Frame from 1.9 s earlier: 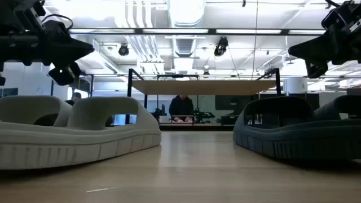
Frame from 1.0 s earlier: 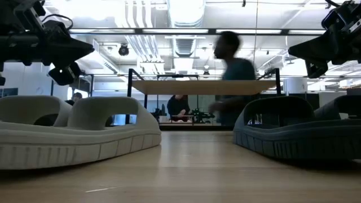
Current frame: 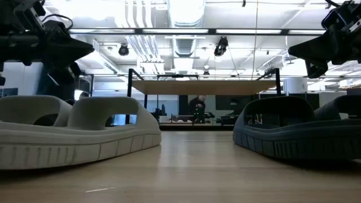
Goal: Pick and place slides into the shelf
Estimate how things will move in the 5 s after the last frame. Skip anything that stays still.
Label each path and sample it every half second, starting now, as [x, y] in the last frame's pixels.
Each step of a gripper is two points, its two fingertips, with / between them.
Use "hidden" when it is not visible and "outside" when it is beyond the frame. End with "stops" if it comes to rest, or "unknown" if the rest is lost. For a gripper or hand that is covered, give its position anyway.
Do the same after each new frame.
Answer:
black slide sandal: [344, 121] [344, 121] [344, 121] [344, 121] [344, 121] [344, 121] [344, 121] [343, 121] [343, 121] [317, 96] [284, 64]
robot's left gripper: [94, 58]/[93, 57] [94, 58]/[93, 57] [100, 48]/[99, 47] outside [99, 44]/[100, 44] [100, 46]/[100, 46] [102, 45]/[102, 44] [98, 58]/[98, 58] [99, 58]/[99, 58] [101, 58]/[101, 58] [108, 55]/[109, 55]
robot's right gripper: [289, 51]/[289, 51] [289, 34]/[289, 34] [288, 17]/[288, 17] [275, 1]/[275, 4] [260, 18]/[265, 26] [280, 29]/[288, 40] outside outside [353, 116]/[346, 103] [342, 110]/[342, 110] [278, 22]/[278, 22]

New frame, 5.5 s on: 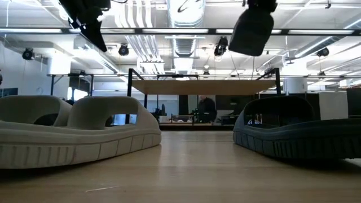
black slide sandal: [252, 32] [243, 62] [246, 67] [244, 65] [264, 60] [261, 86] [263, 111] [261, 116] [254, 118] [251, 119] [250, 120]
robot's left gripper: [107, 53]/[107, 53] [112, 49]/[113, 49] [113, 49]/[113, 49] [112, 49]/[113, 49] [113, 50]/[113, 50] [114, 52]/[114, 52] [114, 52]/[114, 52] [116, 57]/[116, 57] stops
robot's right gripper: [248, 35]/[248, 34] [237, 63]/[237, 63] [239, 71]/[239, 71] [237, 63]/[237, 63] [264, 37]/[264, 37] [248, 91]/[248, 91] [257, 107]/[257, 107] [250, 118]/[248, 113] [250, 105]/[250, 98] [269, 100]/[271, 101] [226, 110]/[226, 110]

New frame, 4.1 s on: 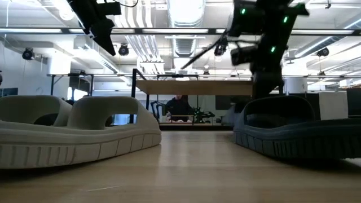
black slide sandal: [253, 118] [251, 119] [250, 120] [249, 120] [252, 121] [251, 121] [249, 122] stops
robot's left gripper: [115, 56]/[116, 56] [115, 56]/[115, 56] [115, 57]/[115, 57] [114, 58]/[115, 58] [114, 59]/[114, 60] [114, 59]/[114, 59] [114, 59]/[114, 59] [114, 59]/[114, 59] [115, 61]/[115, 61] [106, 61]/[106, 61] [102, 61]/[102, 61]
robot's right gripper: [255, 103]/[254, 97] [260, 100]/[263, 102] [226, 119]/[226, 119] [228, 129]/[228, 129] [232, 119]/[232, 119] [298, 121]/[298, 121] [291, 130]/[291, 130] [270, 126]/[270, 126] [251, 82]/[251, 82] [244, 68]/[244, 68] [273, 69]/[273, 69]

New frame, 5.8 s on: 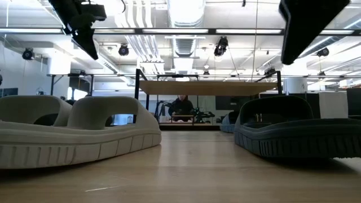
black slide sandal: [296, 129] [280, 124] [265, 119] [229, 96] [226, 117] [227, 121] [224, 124] [223, 125] [222, 124] [220, 124] [218, 123]
robot's left gripper: [99, 61]/[99, 61] [89, 68]/[89, 68] [88, 67]/[89, 67] [89, 67]/[90, 67] [89, 67]/[89, 68] [91, 70]/[91, 70] [95, 69]/[95, 69] [96, 68]/[96, 68] [95, 69]/[96, 69] [95, 69]/[95, 70] [94, 72]/[94, 72]
robot's right gripper: [283, 66]/[283, 64] [273, 101]/[273, 92] [262, 120]/[262, 116] [221, 95]/[221, 95] [217, 116]/[217, 116] [222, 122]/[221, 118] [223, 104]/[223, 98] [239, 98]/[239, 102] [222, 130]/[222, 130] [217, 128]/[217, 128] [216, 121]/[216, 121]

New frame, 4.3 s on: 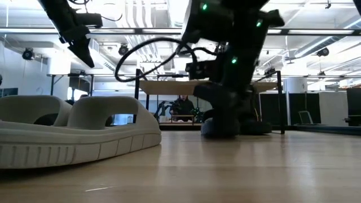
robot's left gripper: [95, 69]/[95, 69] [94, 72]/[94, 72] [94, 74]/[94, 74] [56, 85]/[57, 86] [37, 86]/[42, 86] [74, 75]/[80, 70] [63, 92]/[69, 89] [81, 83]/[83, 83] [79, 97]/[75, 96] [76, 109]/[72, 108] [67, 113]/[62, 112]
robot's right gripper: [215, 132]/[215, 132] [220, 130]/[221, 130] [205, 99]/[205, 99] [199, 62]/[202, 64] [211, 61]/[222, 67] [210, 64]/[221, 70] [211, 69]/[220, 74] [213, 74]/[221, 78] [215, 75]/[222, 79] stops

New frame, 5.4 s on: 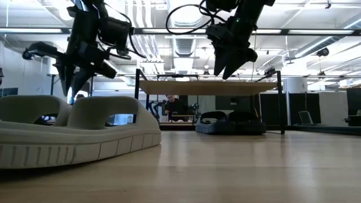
dark slide sandal: [59, 124] [59, 124] [59, 124] [60, 124] [61, 124] [62, 124] [62, 124] [62, 124] [62, 124] [72, 115] [87, 99]
robot's left gripper: [77, 102]/[72, 101] [66, 103]/[64, 104] [60, 101]/[59, 103] [64, 112]/[64, 116] [65, 116]/[67, 120] [69, 108]/[71, 112] [61, 109]/[62, 113] [49, 113]/[54, 122] [45, 119]/[47, 124] [62, 116]/[63, 116] [91, 85]/[91, 85]
robot's right gripper: [216, 75]/[223, 79] [216, 76]/[224, 79] [216, 76]/[224, 79] [217, 79]/[226, 81] [218, 80]/[226, 83] stops

